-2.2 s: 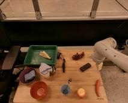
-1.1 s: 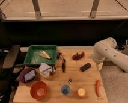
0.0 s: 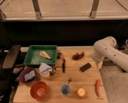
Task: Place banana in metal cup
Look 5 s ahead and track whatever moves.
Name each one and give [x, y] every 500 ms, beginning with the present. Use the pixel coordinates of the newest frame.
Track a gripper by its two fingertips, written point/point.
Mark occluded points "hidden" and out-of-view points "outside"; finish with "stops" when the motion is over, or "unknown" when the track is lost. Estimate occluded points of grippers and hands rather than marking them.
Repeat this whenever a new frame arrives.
robot's right gripper: [98, 69]/[87, 58] [87, 62]/[75, 53] [77, 60]/[64, 51] [77, 59]/[64, 51] [70, 56]/[60, 46] [60, 54]/[53, 44] [51, 56]/[45, 46] [52, 56]/[45, 46] [51, 56]/[45, 46] [45, 56]/[40, 47] [46, 57]/[42, 48]

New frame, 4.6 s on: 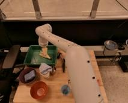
peeled banana: [45, 55] [45, 55] [45, 55] [45, 55] [45, 56] [45, 53] [45, 49] [51, 53] [55, 58] [53, 63] [51, 67]
robot's right gripper: [45, 56]/[40, 47] [47, 58]/[43, 48] [48, 59]/[45, 49] [47, 61]/[44, 52] [46, 59]/[45, 55] [46, 55]/[45, 54] [45, 48]/[44, 48] [52, 51]/[51, 51] [58, 59]/[58, 58] [55, 64]/[54, 64] [52, 67]/[51, 66]

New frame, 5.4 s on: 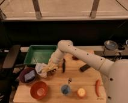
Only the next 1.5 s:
robot's right gripper: [49, 69]/[49, 68] [49, 70]/[48, 68] [51, 73]/[46, 64] [53, 74]/[46, 62]

